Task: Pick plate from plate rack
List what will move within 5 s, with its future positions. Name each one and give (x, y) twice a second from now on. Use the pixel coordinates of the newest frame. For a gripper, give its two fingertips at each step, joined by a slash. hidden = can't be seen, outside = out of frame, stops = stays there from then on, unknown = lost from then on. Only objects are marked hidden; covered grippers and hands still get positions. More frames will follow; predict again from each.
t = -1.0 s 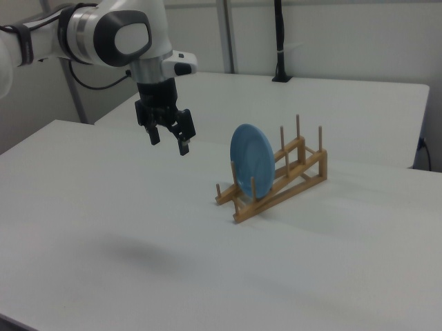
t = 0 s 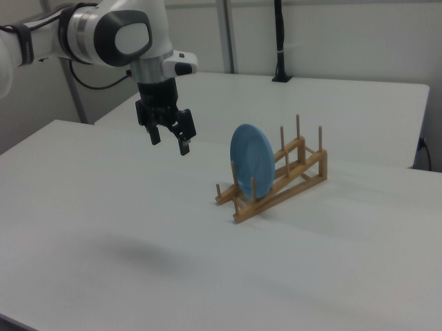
blue plate: (253, 161) (253, 161) (253, 161) (253, 161) (253, 161) (253, 161) (253, 161) (255, 159) (256, 146) (242, 136) (198, 136)
gripper: (186, 153)/(159, 144) (187, 152)/(160, 143) (195, 146)/(167, 138) (230, 117)/(199, 120) (259, 104)/(232, 118) (268, 112)/(248, 130) (274, 124)/(261, 137) (269, 127)/(266, 130) (269, 122)/(267, 124) (267, 95)/(265, 97) (240, 100)/(238, 101)

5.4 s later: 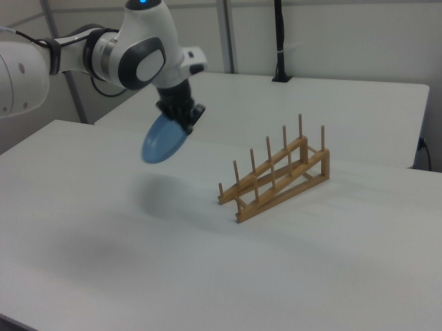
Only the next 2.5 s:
blue plate: (166, 137) (151, 175) (137, 214) (134, 223) stops
gripper: (191, 132)/(189, 132) (156, 196)/(154, 195) (164, 227)/(161, 225) (184, 232)/(163, 225) (189, 166)/(157, 159) (186, 155)/(154, 151)

